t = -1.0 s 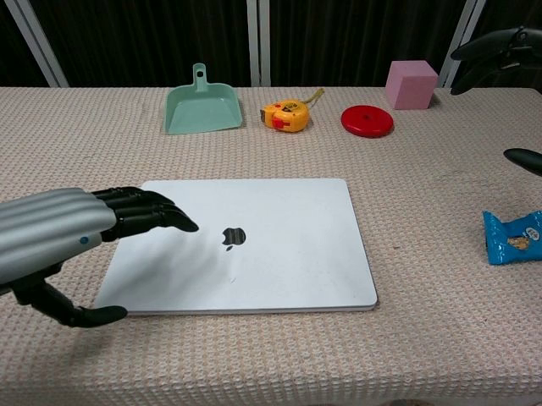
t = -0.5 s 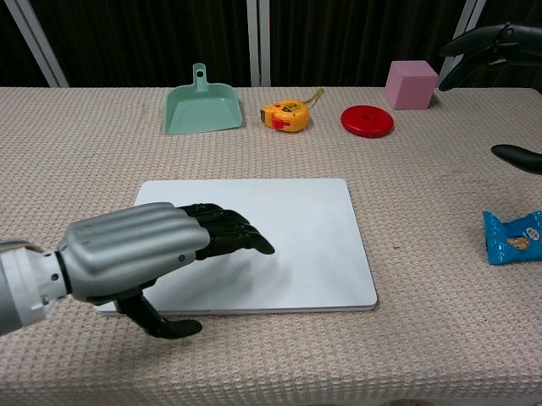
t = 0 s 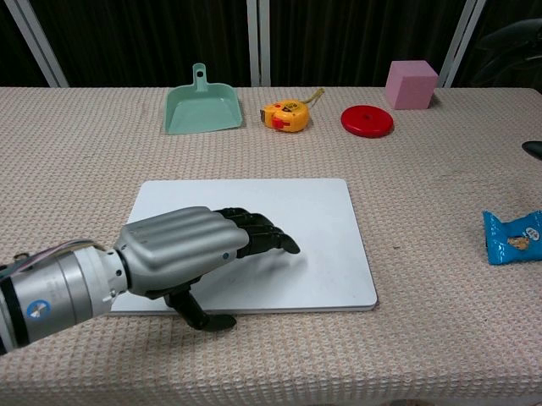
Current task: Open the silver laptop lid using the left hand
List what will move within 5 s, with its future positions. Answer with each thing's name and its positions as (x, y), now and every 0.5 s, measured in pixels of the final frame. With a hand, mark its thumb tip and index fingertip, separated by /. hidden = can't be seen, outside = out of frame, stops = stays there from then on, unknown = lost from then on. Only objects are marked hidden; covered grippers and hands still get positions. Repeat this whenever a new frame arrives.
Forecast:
silver laptop: (240, 245) (240, 236) (242, 217) (249, 198) (252, 183) (251, 183) (249, 183) (249, 177) (255, 162) (262, 143) (266, 124)
left robot hand: (235, 321)/(299, 251) (229, 299)/(283, 238) (219, 261)/(262, 210) (229, 213)/(261, 152) (237, 182)/(264, 116) (236, 182)/(262, 118) (236, 177)/(263, 116) (236, 155)/(268, 97) (245, 114)/(277, 57) (256, 76)/(288, 18) (263, 46)/(296, 2)
right robot hand: (523, 145)/(472, 84) (523, 150)/(471, 85) (511, 167)/(457, 102) (503, 243)/(436, 187) (473, 282)/(407, 220) (409, 279)/(348, 214) (358, 287)/(305, 226) (338, 288)/(293, 233) (340, 277)/(298, 224) (342, 265)/(302, 215) (341, 256)/(303, 207)

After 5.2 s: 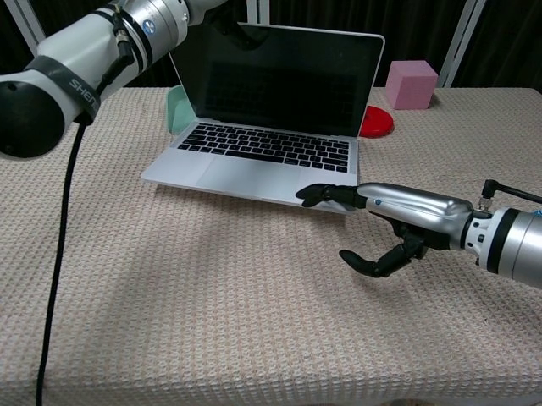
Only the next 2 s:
left robot hand: (266, 35)/(298, 0) (263, 14)/(293, 0) (247, 2)/(279, 0) (239, 0)/(271, 0) outside
right robot hand: (340, 253)/(303, 205) (338, 251)/(302, 205) (339, 253)/(303, 209) (361, 239)/(321, 194) (458, 200)/(407, 145)

